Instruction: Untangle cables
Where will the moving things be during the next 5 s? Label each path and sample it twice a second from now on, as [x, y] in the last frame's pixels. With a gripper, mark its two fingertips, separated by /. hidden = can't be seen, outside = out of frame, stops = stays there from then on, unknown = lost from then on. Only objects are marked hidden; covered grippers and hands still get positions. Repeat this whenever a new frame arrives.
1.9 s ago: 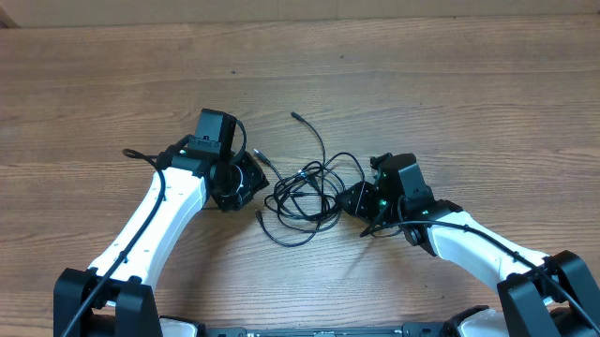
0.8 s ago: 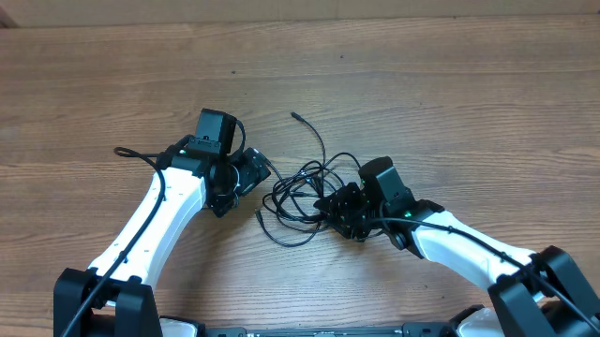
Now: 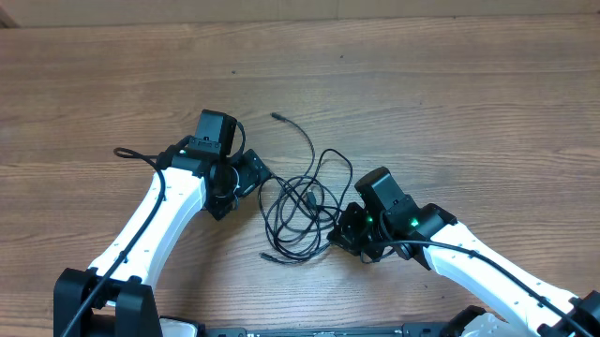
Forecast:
robot's left gripper: [233, 204]/[264, 176] [232, 204]/[265, 175] [232, 205]/[265, 175] [232, 205]/[265, 175] [239, 191]/[275, 169] [296, 208]/[328, 230] [211, 226]/[261, 239] [277, 221]/[318, 234] [303, 237]/[333, 258] [302, 226]/[334, 254] [318, 234]/[319, 234]
robot's right gripper: [331, 238]/[331, 238] [321, 211]/[321, 211] [331, 216]/[351, 217] [342, 225]/[363, 236] [339, 224]/[339, 224] [344, 199]/[344, 199] [345, 200]/[345, 200] [346, 200]/[346, 200] [346, 200]/[347, 201] [338, 193]/[338, 193] [325, 187]/[325, 187]

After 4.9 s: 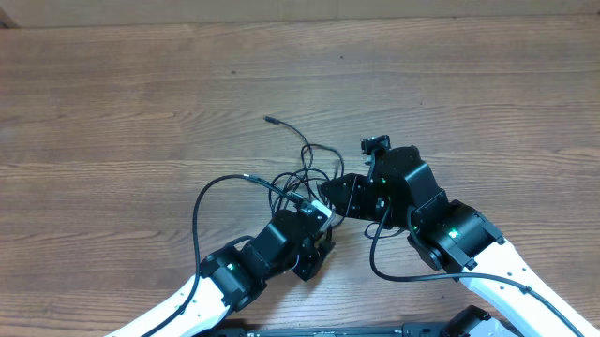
black cable with silver plug: [296, 198] [296, 200] [291, 183] [255, 156] [154, 160] [136, 219] [159, 214] [179, 239] [197, 271] [204, 285] [144, 218]
thin black USB cable: [309, 180] [309, 182] [309, 187] [307, 189] [316, 188] [342, 193] [342, 198] stops
black cable with teal plugs: [304, 206] [304, 210] [302, 211] [303, 217] [326, 208] [361, 196] stops
robot's left gripper: [313, 229]/[332, 245] [317, 225]/[317, 225] [285, 171]/[285, 171] [222, 118]/[222, 118] [39, 108]/[40, 108] [26, 89]/[27, 89] [151, 150]/[151, 149] [205, 234]/[206, 234] [231, 255]/[231, 255] [229, 264]/[229, 264] [132, 131]/[132, 131]
robot's right gripper: [325, 188]/[325, 188] [326, 192]/[343, 196] [322, 202]/[361, 214] [300, 191]/[336, 203] [341, 183]/[374, 205] [391, 176]/[422, 205] stops

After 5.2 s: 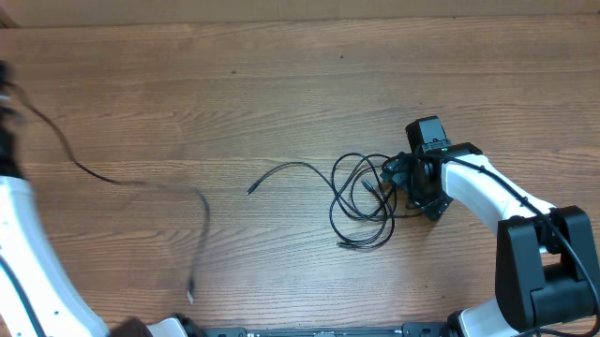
black cable with silver plug: [103, 173] [59, 195] [36, 210] [36, 222] [65, 224] [70, 222] [73, 220] stops
robot's left gripper: outside outside outside outside [90, 162]/[92, 155] [83, 187]/[101, 147] [81, 161]/[106, 111] [125, 139]/[171, 97] [150, 209]/[197, 177] [177, 222]/[221, 195] [151, 266]/[204, 256]
robot's right gripper: [391, 179]/[424, 206] [391, 179]/[423, 206] [386, 163]/[416, 191] stops

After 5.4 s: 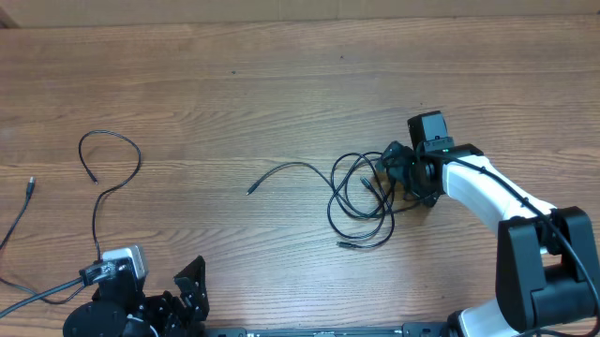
thin black USB cable: [342, 198] [343, 199] [344, 199] [345, 199] [352, 190] [372, 155] [351, 143] [391, 76] [427, 56] hidden hidden
black cable with teal plugs: [360, 195] [361, 195] [361, 195] [362, 195] [364, 185] [370, 153] [336, 178] [327, 195] [318, 194] stops
robot's right gripper: [382, 167]/[415, 191] [388, 149]/[429, 171] [401, 172]/[441, 199] [415, 189]/[436, 207] [424, 187]/[424, 187] [391, 106]/[391, 106] [365, 97]/[365, 97] outside outside outside outside

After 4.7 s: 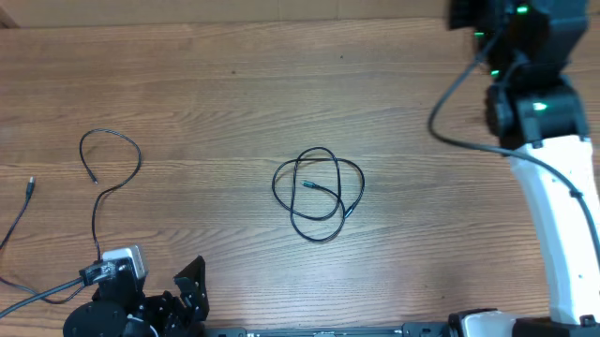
thin black USB cable: hidden [248, 122] [262, 117] [276, 123] stops
robot's left gripper: [148, 269]/[202, 260] [148, 269]/[202, 260] [148, 269]/[202, 260] [148, 269]/[202, 260] [148, 269]/[202, 260] [148, 269]/[202, 260] [144, 260]/[198, 251] [144, 234]/[201, 232] [188, 167]/[241, 172] [211, 94]/[258, 119] [233, 105]/[265, 140]
robot's right gripper: outside [276, 30]/[276, 30] [323, 42]/[323, 42] [293, 83]/[322, 74] [341, 76]/[387, 77] [426, 119]/[482, 139] [439, 152]/[496, 178] [465, 181]/[523, 212] [454, 177]/[511, 207] [440, 167]/[496, 194] [435, 164]/[491, 190]

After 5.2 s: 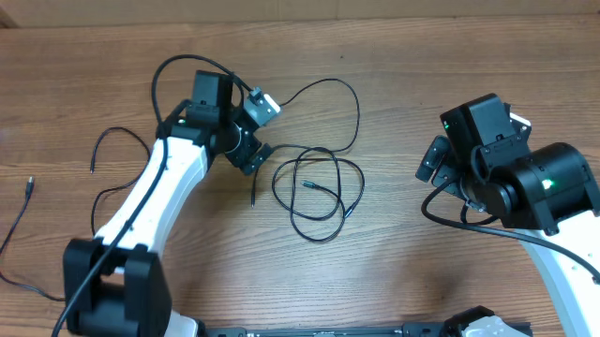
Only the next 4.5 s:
thin black USB cable: [279, 126] [279, 126] [279, 126] [275, 122] [268, 120] [263, 117] stops
robot's left gripper: [237, 120]/[266, 153] [246, 135]/[272, 164] [251, 144]/[267, 162] [251, 133]/[251, 133] [233, 104]/[236, 107] [214, 103]/[225, 110] [209, 100]/[242, 123] [217, 97]/[241, 115] [210, 109]/[231, 116] [219, 113]/[219, 113]

